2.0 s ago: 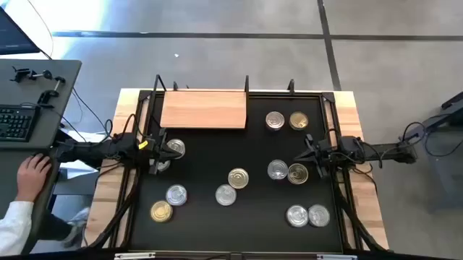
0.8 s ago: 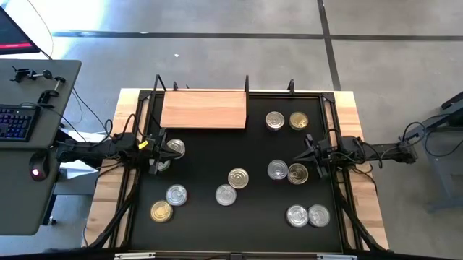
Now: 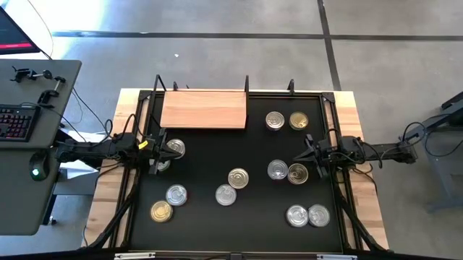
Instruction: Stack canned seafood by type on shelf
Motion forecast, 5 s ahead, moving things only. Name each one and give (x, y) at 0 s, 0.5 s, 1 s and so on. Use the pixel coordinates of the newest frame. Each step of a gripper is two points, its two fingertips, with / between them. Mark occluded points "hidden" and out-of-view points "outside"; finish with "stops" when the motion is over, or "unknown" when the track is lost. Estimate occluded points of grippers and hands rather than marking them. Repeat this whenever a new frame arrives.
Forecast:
purple-label can with pale lid: (175, 149) (175, 149) hidden hidden hidden hidden (189, 152) (191, 156) (195, 161) (200, 167) (202, 168)
left gripper: (182, 153)/(181, 155) (182, 153)/(181, 155) (180, 148)/(181, 156) (177, 144)/(182, 156) (176, 140)/(183, 157) (179, 142)/(188, 158) (182, 144)/(193, 159) (186, 148)/(197, 163) (190, 153)/(200, 170) (195, 159)/(203, 176) (197, 160)/(205, 178)

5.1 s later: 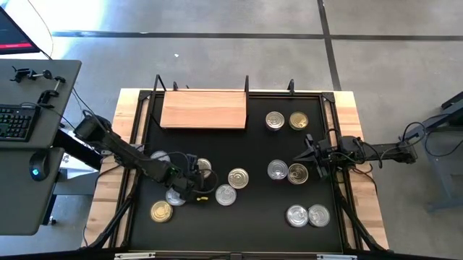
purple-label can with pale lid: (202, 168) (204, 163) (200, 157) (194, 145) (183, 123) (175, 105) (179, 101) (181, 100) (181, 100) (182, 100) (190, 107)
left gripper: (198, 160)/(205, 178) (197, 157)/(207, 173) (192, 152)/(205, 167) (185, 143)/(201, 154) (175, 123)/(192, 132) (168, 103)/(182, 113) (172, 98)/(186, 109) (174, 97)/(187, 107) (174, 95)/(186, 106) (174, 95)/(187, 106) (183, 100)/(194, 110)

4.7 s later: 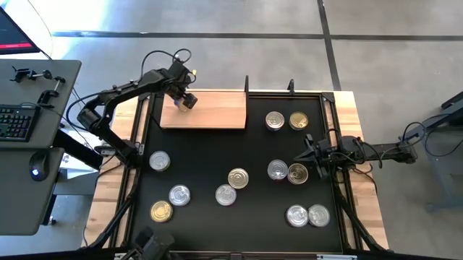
purple-label can with pale lid: (184, 102) (194, 110) (190, 111) (183, 111) (178, 111) (176, 111) (179, 112) (186, 114) (199, 114) (214, 110) (207, 110)
left gripper: (176, 96)/(189, 107) (187, 103)/(197, 113) (184, 103)/(194, 113) (178, 103)/(188, 112) (175, 103)/(182, 117) (175, 103)/(180, 121) (178, 104)/(183, 121) (184, 106)/(190, 123) (198, 106)/(201, 120) (216, 103)/(212, 113) (209, 101)/(205, 112)

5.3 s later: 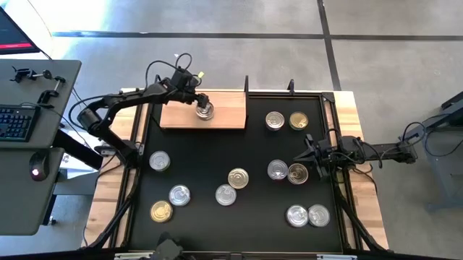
purple-label can with pale lid: (205, 110) (204, 109) (195, 104) (182, 101) stops
red-label can with silver lid: (226, 195) (226, 195) (226, 195) (226, 195) (226, 195) (226, 195) (226, 195) (226, 195) (226, 195) (226, 195) (220, 186)
left gripper: (205, 100)/(201, 110) (201, 102)/(205, 118) (191, 97)/(199, 111) (176, 94)/(188, 108) (184, 99)/(195, 115) (210, 126)/(215, 139) (222, 150)/(224, 153) (217, 146)/(218, 149) (215, 156)/(215, 159) (209, 174)/(211, 183) (203, 174)/(207, 187)
right gripper: (294, 158)/(294, 160) (294, 158)/(294, 160) (294, 158)/(294, 160) (294, 158)/(294, 160) (294, 158)/(294, 160) (294, 158)/(294, 160) (296, 156)/(296, 158) (303, 151)/(303, 153) (270, 161)/(270, 164) (245, 179)/(247, 190) (237, 181)/(240, 198)

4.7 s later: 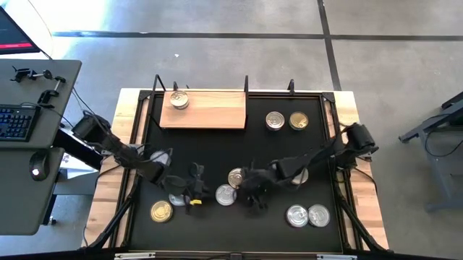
red-label can with silver lid: (226, 195) (215, 180) (205, 166) (197, 154) (200, 157) (199, 161) (197, 162) (196, 164) (199, 156) (203, 136) (208, 116)
can with pale gold lid: (238, 178) (236, 176) (234, 173) (233, 171) (233, 171) (233, 171) (233, 170) (233, 168) stops
left gripper: (205, 182)/(209, 194) (201, 169)/(206, 183) (197, 156)/(203, 172) (193, 146)/(202, 163) (193, 150)/(204, 166) (192, 155)/(204, 170) (188, 156)/(202, 171) (187, 157)/(198, 173) (186, 155)/(191, 170) (181, 152)/(185, 161) (177, 149)/(178, 152)
right gripper: (237, 187)/(240, 202) (237, 178)/(240, 195) (237, 168)/(240, 188) (237, 162)/(240, 183) (240, 166)/(241, 185) (242, 169)/(240, 186) (232, 163)/(231, 182) (215, 158)/(216, 177) (204, 148)/(204, 165) (209, 128)/(207, 146) (213, 109)/(210, 126)

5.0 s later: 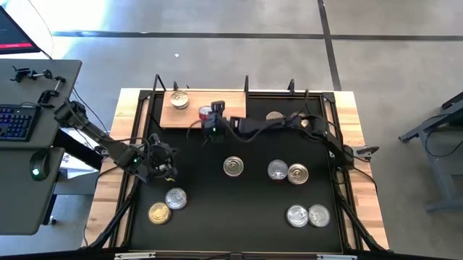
red-label can with silver lid: (208, 116) (206, 116) (205, 117) (204, 117) (205, 105) (206, 105) (206, 105) (205, 103) stops
left gripper: (177, 149)/(178, 152) (177, 149)/(178, 152) (177, 149)/(178, 152) (177, 149)/(178, 152) (181, 148)/(182, 152) (190, 127)/(193, 136) (198, 105)/(205, 120) (200, 96)/(208, 113) (199, 102)/(207, 116) (204, 136)/(210, 146) (208, 164)/(213, 169)
right gripper: (213, 109)/(210, 126) (212, 109)/(209, 126) (211, 109)/(209, 127) (209, 109)/(210, 127) (204, 98)/(208, 115) (222, 126)/(225, 137) (240, 154)/(241, 159) (247, 164)/(248, 167) (247, 161)/(248, 165) (247, 160)/(246, 166) (246, 158)/(245, 168)

